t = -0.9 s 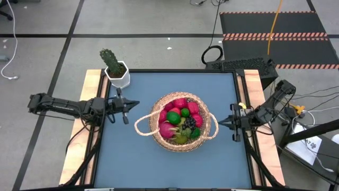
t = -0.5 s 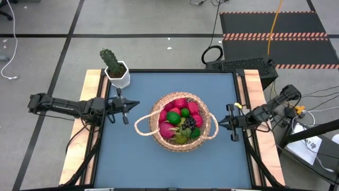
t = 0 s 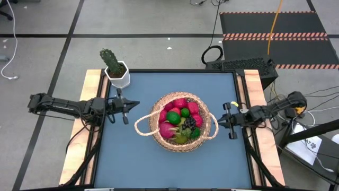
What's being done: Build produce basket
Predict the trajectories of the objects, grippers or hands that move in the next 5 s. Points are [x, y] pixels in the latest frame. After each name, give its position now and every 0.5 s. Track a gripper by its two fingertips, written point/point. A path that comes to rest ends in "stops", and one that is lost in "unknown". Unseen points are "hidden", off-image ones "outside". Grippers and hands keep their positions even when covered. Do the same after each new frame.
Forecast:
robot's left gripper: [140, 102]/[140, 103] [140, 102]/[140, 103] [139, 101]/[140, 102] [139, 101]/[140, 102] [136, 104]/[136, 105] [135, 111]/[135, 111] [136, 112]/[136, 113] [132, 113]/[132, 113] [133, 110]/[133, 111] stops
robot's right gripper: [213, 124]/[213, 124] [211, 120]/[211, 120] stops

